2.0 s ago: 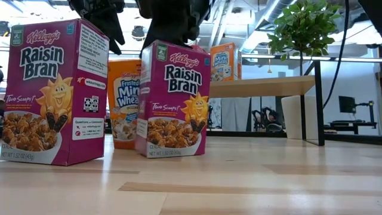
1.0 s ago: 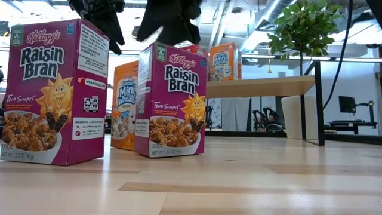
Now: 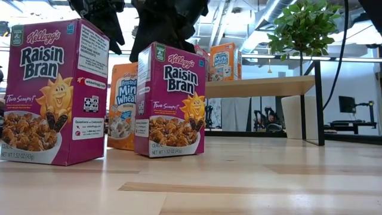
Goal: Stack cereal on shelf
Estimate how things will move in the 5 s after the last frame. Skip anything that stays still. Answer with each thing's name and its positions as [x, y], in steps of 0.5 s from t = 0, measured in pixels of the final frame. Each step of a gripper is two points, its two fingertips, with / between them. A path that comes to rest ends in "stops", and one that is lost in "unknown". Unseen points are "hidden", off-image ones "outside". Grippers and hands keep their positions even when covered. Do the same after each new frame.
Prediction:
orange Mini Wheats box: [137, 107] [137, 107] [137, 107] [138, 107] [137, 107] [137, 107] [139, 106] [156, 78] [193, 29] [214, 24] [224, 35]
robot's right gripper: [135, 61]/[149, 75] [133, 48]/[148, 68] [136, 56]/[153, 73] [138, 59]/[155, 74] [135, 55]/[153, 71] [134, 71]/[152, 84] [143, 79]/[155, 87] [158, 55]/[163, 60] [197, 17]/[200, 21] [221, 12]/[223, 16] [226, 25]/[229, 28]

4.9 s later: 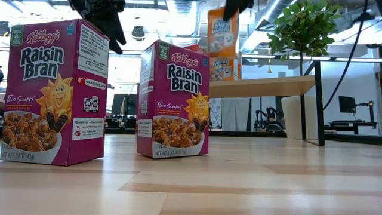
orange Mini Wheats box: [223, 32] [225, 47] [223, 57] [224, 59] stops
purple Raisin Bran box: [173, 100] [173, 100] [173, 100] [173, 100] [173, 100] [173, 100] [173, 100] [173, 100] [173, 100] [181, 93] [203, 60]
robot's right gripper: [225, 22]/[227, 25] [226, 34]/[228, 37] [223, 45]/[226, 48] [222, 46]/[227, 50] [222, 43]/[226, 47] [244, 39]/[248, 42] [236, 45]/[238, 47] outside/[241, 7] [194, 1]/[181, 29] [192, 61]/[181, 77] [205, 25]/[202, 34]

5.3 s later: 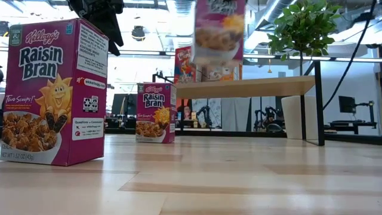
purple Raisin Bran box: [218, 26] [255, 16] [267, 37] [269, 50] [264, 57] [259, 63] stops
robot's right gripper: [225, 3]/[223, 12] outside/[259, 5] [274, 20]/[275, 24] [264, 45]/[266, 48] [259, 59]/[260, 61] [256, 54]/[258, 59] [256, 18]/[259, 25] outside outside [173, 43]/[176, 53] [158, 80]/[164, 84]

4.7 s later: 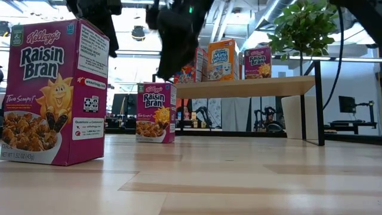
purple Raisin Bran box: [156, 113] [152, 113] [153, 113] [153, 113] [153, 113] [153, 113] [152, 113] [159, 109] [200, 63] [252, 21] [277, 18]
robot's right gripper: [160, 73]/[166, 79] [153, 68]/[159, 74] [148, 76]/[155, 81] [149, 78]/[155, 83] [148, 77]/[155, 82] [147, 76]/[154, 82] [148, 93]/[155, 97] [153, 91]/[157, 94] [188, 40]/[190, 46] outside/[259, 6] outside/[276, 0]

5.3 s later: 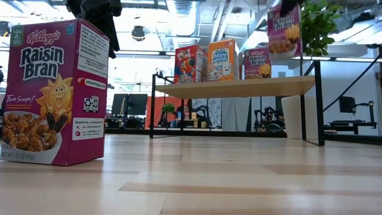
purple Raisin Bran box: [285, 32] [278, 37] [273, 38] [268, 41] [263, 48] [258, 55] [258, 56] [260, 58] [262, 60] [262, 60] [258, 62]
robot's right gripper: [281, 17]/[282, 20] [275, 23]/[277, 26] [272, 22]/[274, 26] [267, 25]/[268, 28] [260, 24]/[262, 27] [256, 41]/[258, 44] [256, 43]/[259, 46] [255, 41]/[259, 46] [253, 29]/[258, 36] [278, 35]/[278, 36] [269, 45]/[270, 46]

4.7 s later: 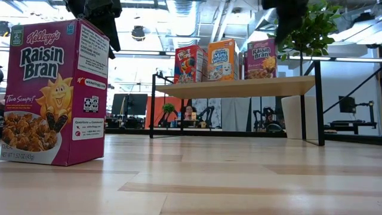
purple Raisin Bran box: [56, 93] [56, 93] [56, 93] [56, 93] [56, 93] [54, 93] [44, 93] stops
robot's left gripper: [115, 58]/[120, 51] [115, 58]/[120, 51] [115, 58]/[120, 50] [100, 63]/[101, 54] [102, 63]/[103, 56] [101, 64]/[104, 56] [100, 64]/[104, 56] [102, 63]/[106, 56] [104, 63]/[109, 55] stops
robot's right gripper: [275, 44]/[275, 44] [266, 44]/[267, 45] outside/[250, 3] outside outside/[130, 13] outside/[81, 39] [31, 12]/[80, 45] [34, 15]/[82, 47] [39, 1]/[85, 36] [37, 1]/[83, 36] [42, 21]/[84, 51]

